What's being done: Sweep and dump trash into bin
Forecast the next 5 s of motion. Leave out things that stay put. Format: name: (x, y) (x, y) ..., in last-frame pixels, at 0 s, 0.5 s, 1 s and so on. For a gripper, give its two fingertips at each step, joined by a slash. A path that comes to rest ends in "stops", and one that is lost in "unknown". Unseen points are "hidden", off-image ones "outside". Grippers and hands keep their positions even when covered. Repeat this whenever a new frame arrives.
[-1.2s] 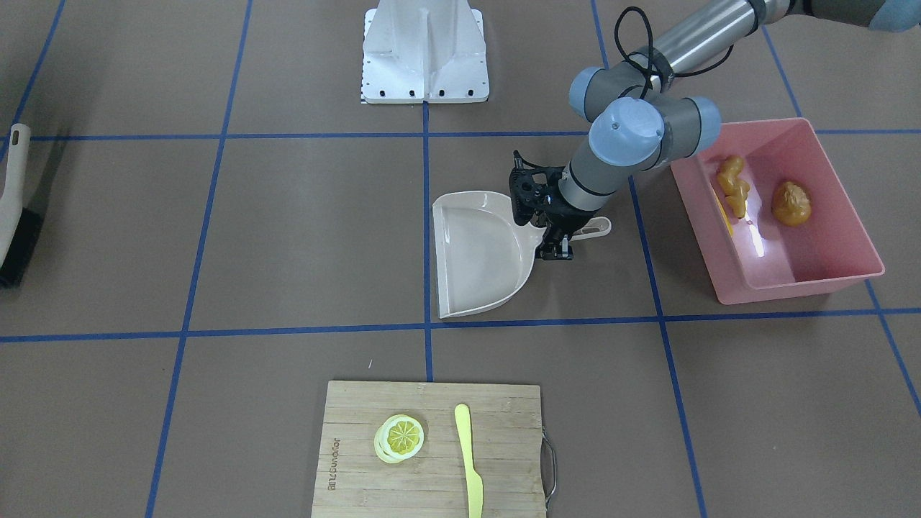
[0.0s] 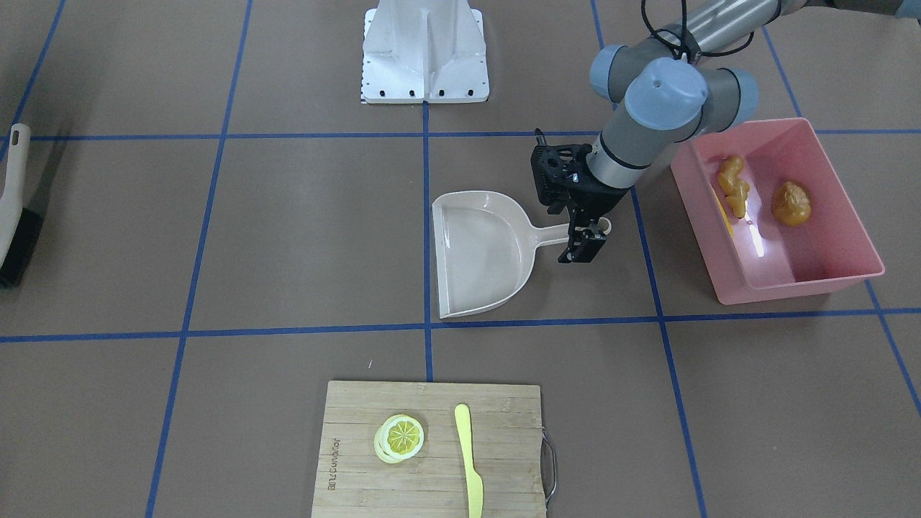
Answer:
robot's left gripper: (558, 263)/(547, 219) (625, 287)/(602, 243) (734, 312)/(678, 278) (813, 312)/(746, 284) (910, 277)/(840, 256) outside/(904, 187) outside/(914, 139) outside outside outside outside

